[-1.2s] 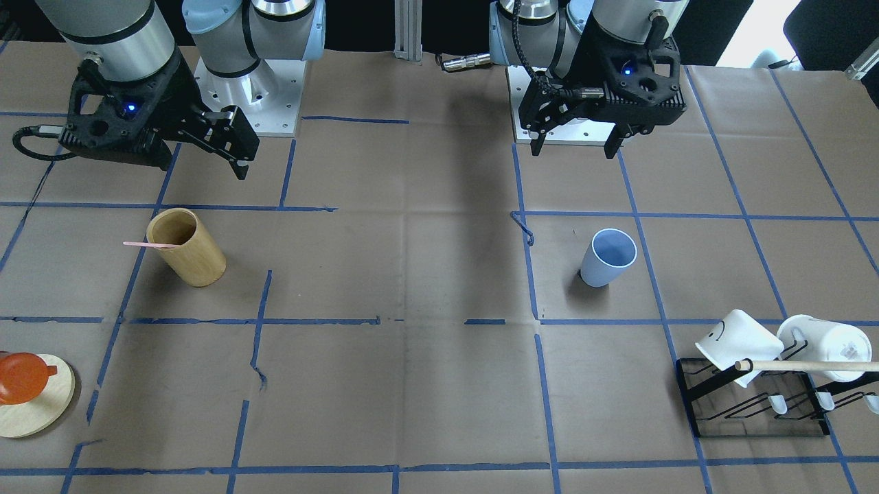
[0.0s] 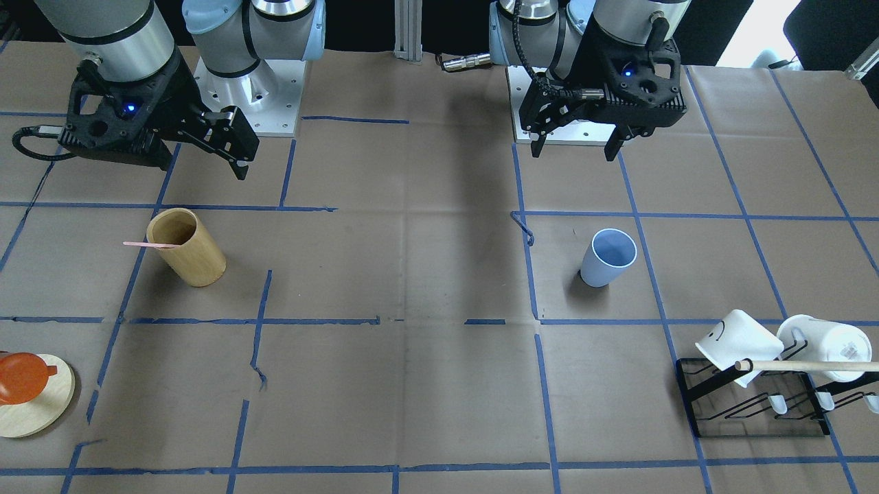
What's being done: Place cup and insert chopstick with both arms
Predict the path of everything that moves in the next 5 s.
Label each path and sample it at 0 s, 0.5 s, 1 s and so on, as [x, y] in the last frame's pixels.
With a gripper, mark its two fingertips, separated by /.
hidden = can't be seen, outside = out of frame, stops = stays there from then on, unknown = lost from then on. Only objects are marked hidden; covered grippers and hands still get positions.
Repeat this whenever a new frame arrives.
light blue cup: [607, 258] [607, 258] [607, 258] [604, 259] [600, 262] [595, 264] [541, 277] [475, 291] [414, 305] [409, 305] [405, 306]
pink chopstick: [154, 246] [154, 246] [154, 246] [154, 246] [154, 246] [154, 246] [151, 241] [148, 235] [147, 227] [175, 204] [212, 204]
robot's left gripper: [610, 157]/[543, 154] [648, 191]/[588, 190] [625, 231]/[572, 229] [611, 255]/[565, 252] [591, 258]/[582, 257] [584, 255]/[582, 255] [505, 263]/[502, 263] [416, 287]/[414, 287] [393, 298]/[389, 299] [412, 281]/[378, 289] [500, 227]/[439, 232]
robot's right gripper: [241, 175]/[172, 166] [214, 178]/[144, 172] [158, 207]/[89, 205] [168, 238]/[106, 235] [171, 239]/[112, 236] [164, 246]/[109, 243] [150, 248]/[127, 247] [130, 246]/[126, 246] [100, 212]/[95, 211] [135, 183]/[130, 183] [167, 196]/[162, 196]

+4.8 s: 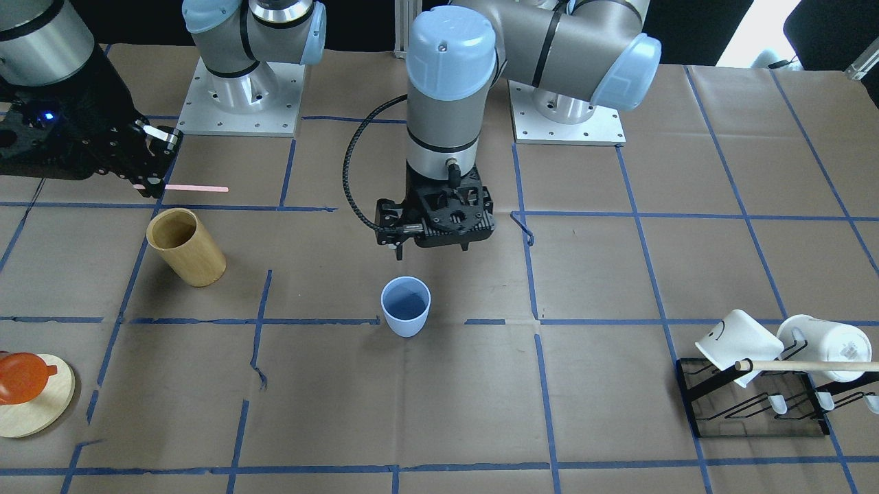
pink chopstick: [192, 188] [250, 233] [291, 266] hidden hidden hidden hidden hidden [401, 317] stops
robot's left gripper: [463, 246]/[405, 254] [559, 194]/[493, 191] [589, 166]/[524, 161] [602, 163]/[536, 158] [611, 163]/[543, 161] stops
robot's right gripper: [159, 192]/[154, 191] [192, 225]/[187, 224] [314, 285]/[309, 284] [385, 311]/[380, 310] [391, 328]/[386, 327] [390, 328]/[385, 327] [410, 336]/[365, 328] [338, 277]/[262, 269] [249, 197]/[175, 189] stops

